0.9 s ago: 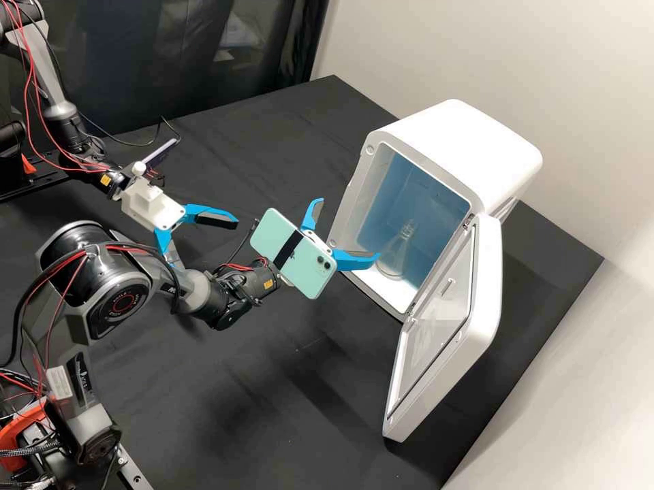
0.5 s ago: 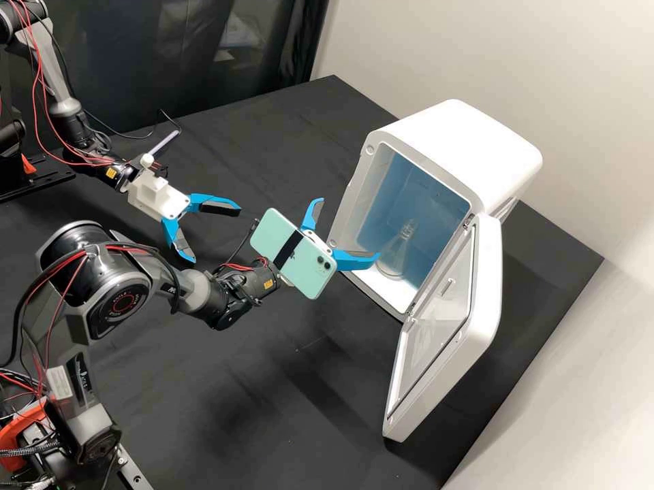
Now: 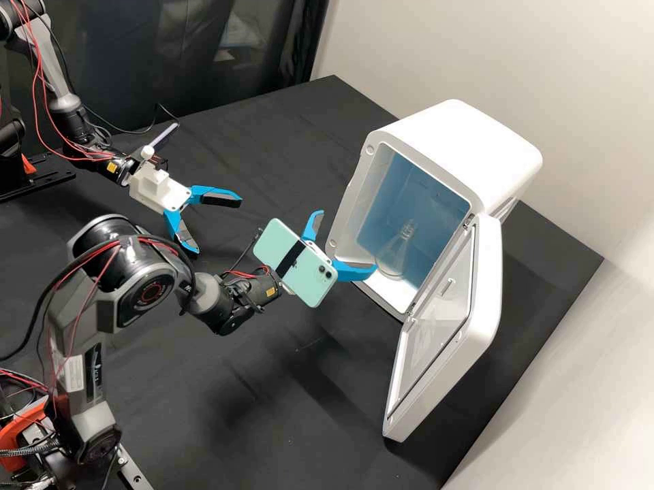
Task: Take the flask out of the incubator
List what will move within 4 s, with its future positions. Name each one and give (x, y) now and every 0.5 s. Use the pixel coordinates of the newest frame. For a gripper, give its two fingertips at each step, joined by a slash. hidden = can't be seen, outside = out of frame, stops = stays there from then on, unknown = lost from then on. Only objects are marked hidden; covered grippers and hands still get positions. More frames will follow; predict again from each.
robot's right gripper: (371, 270)/(325, 222) (386, 288)/(345, 240) (402, 278)/(360, 232) (416, 269)/(375, 224) (420, 259)/(379, 218) (428, 255)/(388, 217) (421, 247)/(396, 224) (418, 249)/(393, 226) (416, 250)/(391, 227)

